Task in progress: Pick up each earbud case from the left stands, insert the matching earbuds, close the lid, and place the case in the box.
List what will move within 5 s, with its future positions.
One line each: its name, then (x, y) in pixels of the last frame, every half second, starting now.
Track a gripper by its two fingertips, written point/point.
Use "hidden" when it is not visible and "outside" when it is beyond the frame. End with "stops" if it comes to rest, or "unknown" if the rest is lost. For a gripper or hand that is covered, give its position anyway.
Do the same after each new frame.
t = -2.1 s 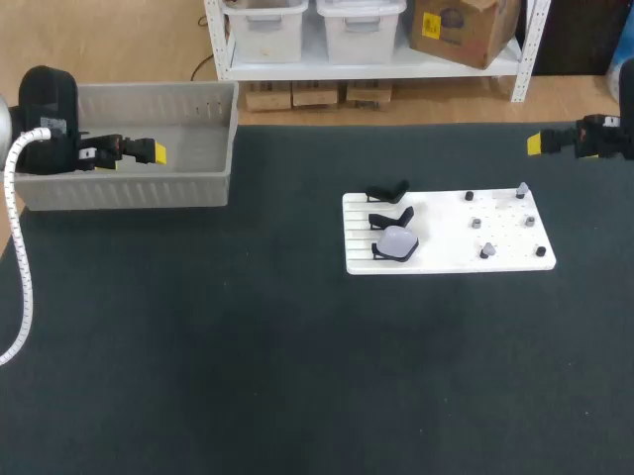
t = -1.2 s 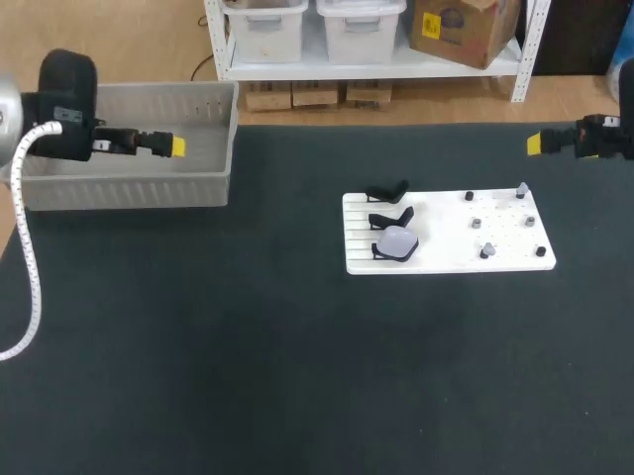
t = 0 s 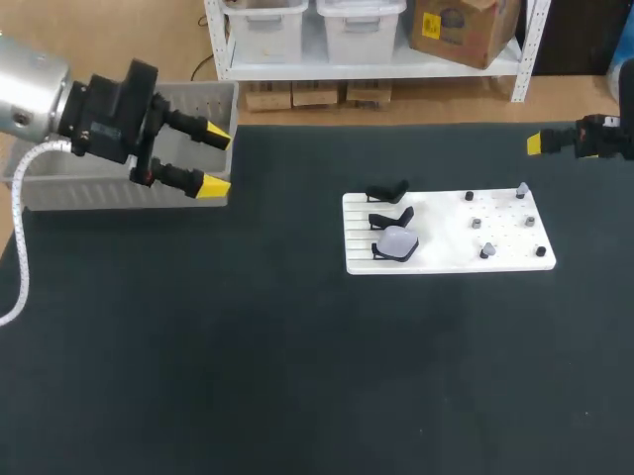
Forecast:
robot's left gripper: (228, 145)/(226, 187) (255, 155)/(249, 197) (295, 180)/(289, 220) (320, 194)/(318, 220) (346, 198)/(344, 239) (361, 216)/(358, 256) (369, 224)/(367, 266) (381, 228)/(380, 260) (384, 229)/(383, 259) (387, 233)/(387, 258) (391, 234)/(391, 258)

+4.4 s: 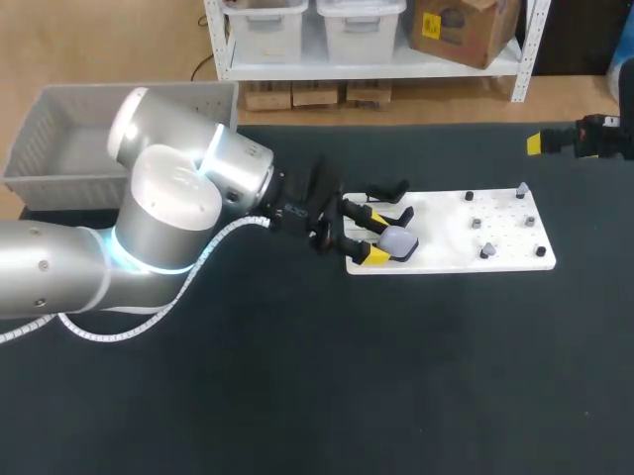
lavender earbud case: (397, 241) (398, 238) (398, 235) (394, 221) (387, 199) (382, 187) stops
robot's left gripper: (387, 232)/(386, 258) (390, 233)/(390, 258) (395, 243)/(395, 254) (389, 211)/(388, 223) (387, 196)/(385, 208) (386, 189)/(384, 201) stops
robot's right gripper: (531, 149)/(576, 152) (531, 149)/(576, 152) (531, 149)/(576, 152) (531, 149)/(576, 152) (531, 149)/(576, 152) (531, 149)/(576, 152) (530, 150)/(574, 152) (489, 200)/(531, 190) (414, 229)/(457, 212) (388, 213)/(434, 200) (382, 205)/(428, 194)

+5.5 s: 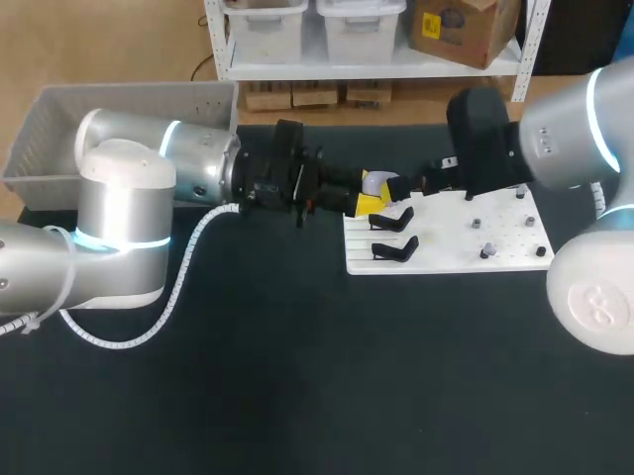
robot's right gripper: (385, 197)/(431, 187) (394, 169)/(439, 158) (427, 161)/(472, 136) (475, 166)/(524, 132) (499, 182)/(549, 148) (500, 181)/(549, 153) (501, 182)/(551, 155) (492, 193)/(546, 170) (510, 194)/(542, 183) (509, 197)/(542, 184) (511, 195)/(536, 185)

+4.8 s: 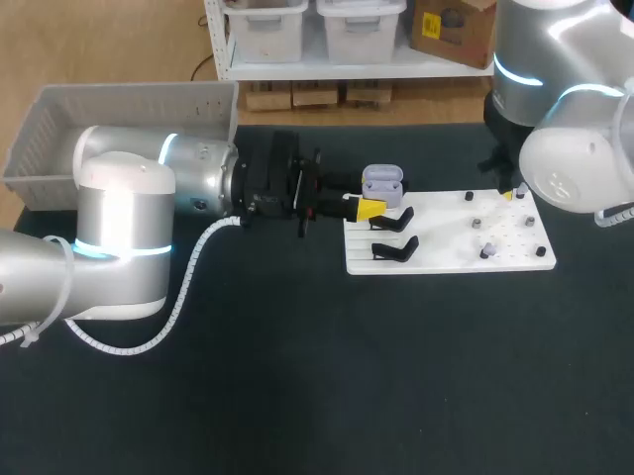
lavender earbud: (522, 189) (522, 189) (522, 189) (522, 189) (523, 188) (526, 182) (531, 174) (530, 168) (493, 165) (463, 163) (435, 169)
robot's right gripper: (511, 196)/(537, 185) (513, 196)/(536, 186) (515, 197)/(535, 189) (517, 196)/(534, 189) (521, 196)/(531, 192) (520, 181)/(531, 177) (529, 176)/(541, 172) (529, 175)/(541, 171) (492, 166)/(505, 166) (451, 167)/(466, 169) (442, 164)/(456, 166)

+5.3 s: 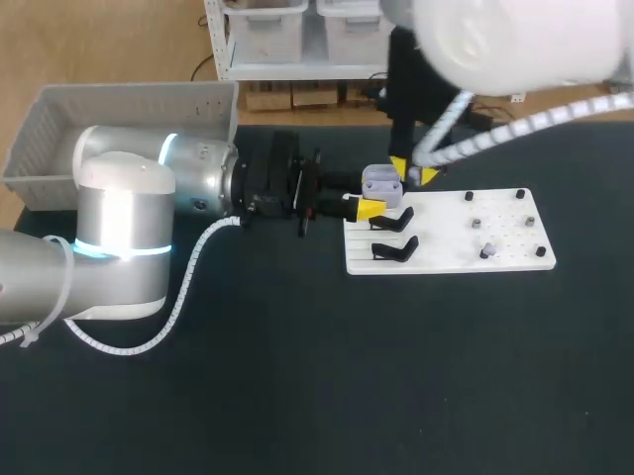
lavender earbud: (414, 175) (395, 172) (389, 174) (385, 176) (387, 177) (389, 181) stops
robot's right gripper: (411, 179)/(424, 183) (393, 174)/(405, 178) (388, 177)/(400, 180) (383, 179)/(395, 183) (385, 180)/(397, 184) (387, 183)/(399, 186) (356, 167)/(406, 180) (427, 202)/(473, 210) (498, 225)/(531, 233) (484, 245)/(517, 256) (477, 255)/(505, 265)

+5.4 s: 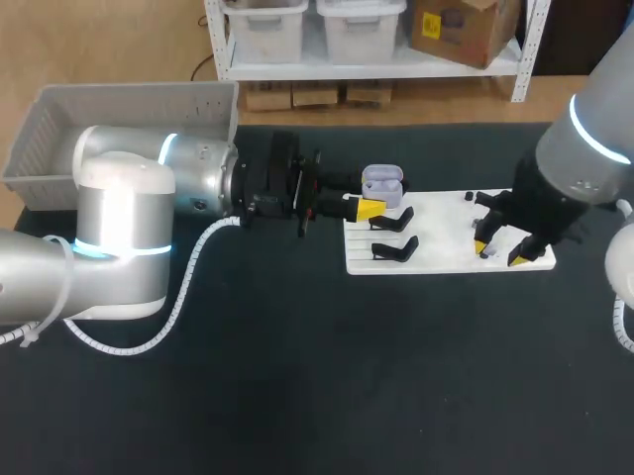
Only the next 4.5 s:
lavender earbud: (488, 250) (488, 250) (488, 250) (488, 250) (491, 238) (492, 208) (468, 179) (425, 175) (399, 171) (389, 173)
robot's right gripper: (482, 252)/(509, 262) (479, 251)/(502, 260) (482, 249)/(501, 256) (484, 251)/(494, 255) (484, 239)/(494, 243) (488, 213)/(500, 216) (461, 175)/(472, 175) (413, 177)/(424, 175) (390, 171)/(400, 168) (379, 176)/(390, 173)

